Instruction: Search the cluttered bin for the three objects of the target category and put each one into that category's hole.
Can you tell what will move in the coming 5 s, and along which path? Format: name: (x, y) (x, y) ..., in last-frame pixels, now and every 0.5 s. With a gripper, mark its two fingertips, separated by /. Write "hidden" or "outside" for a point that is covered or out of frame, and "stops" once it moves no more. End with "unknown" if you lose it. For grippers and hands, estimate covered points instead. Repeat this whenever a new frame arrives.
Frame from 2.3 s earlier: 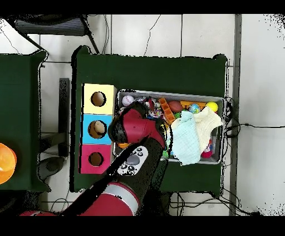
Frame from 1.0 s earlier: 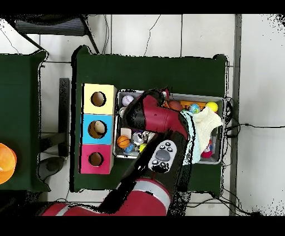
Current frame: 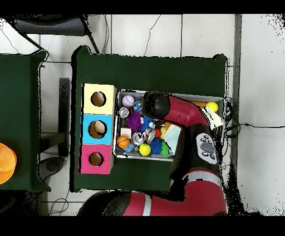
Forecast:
gripper: (153, 94)/(162, 94) (152, 90)/(161, 90) (148, 94)/(157, 95) (140, 109)/(148, 109) (139, 106)/(147, 106) (141, 102)/(149, 102) (140, 108)/(148, 107) (139, 110)/(146, 109) (139, 110)/(146, 109) (139, 110)/(146, 109) (140, 111)/(144, 110)

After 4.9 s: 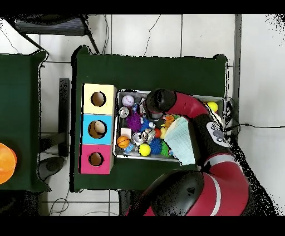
crumpled blue and white wrapper: (140, 109) (140, 109) (140, 109) (146, 109) (155, 108) (156, 102) (138, 96) (119, 95) (116, 102) (109, 114) (104, 121)
gripper: (140, 111)/(144, 110) (140, 111)/(145, 110) (141, 111)/(146, 110) (147, 110)/(152, 109) (159, 110)/(164, 109) (162, 105)/(168, 105) (143, 97)/(149, 97) (122, 100)/(128, 100) (120, 108)/(126, 109) (112, 118)/(117, 119) (106, 126)/(111, 127)

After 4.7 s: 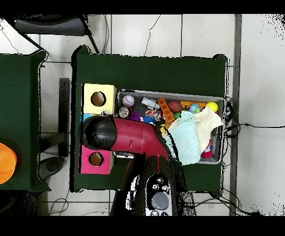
crumpled blue and white wrapper: (105, 118) (102, 123) (102, 124) (100, 125) (99, 128) stops
gripper: (108, 121)/(113, 122) (107, 126)/(113, 128) (106, 126)/(112, 128) (99, 130)/(104, 131) (92, 135)/(102, 137) (95, 134)/(105, 136) (100, 134)/(107, 136) (105, 135)/(105, 135) (106, 131)/(106, 131) stops

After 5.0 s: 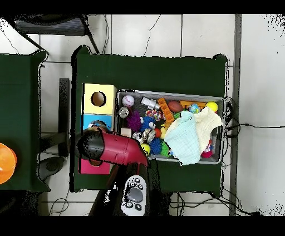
gripper: (107, 130)/(107, 130) (111, 131)/(111, 131) (110, 131)/(110, 131) (102, 131)/(102, 131) (101, 128)/(101, 128) (105, 125)/(105, 125) (98, 127)/(98, 127) (89, 130)/(89, 130) (93, 130)/(93, 130) (95, 131)/(95, 131) (98, 126)/(98, 126)

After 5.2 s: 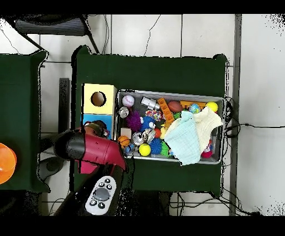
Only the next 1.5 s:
gripper: (103, 125)/(103, 125) (106, 128)/(106, 128) (101, 131)/(101, 131) (104, 122)/(104, 122)

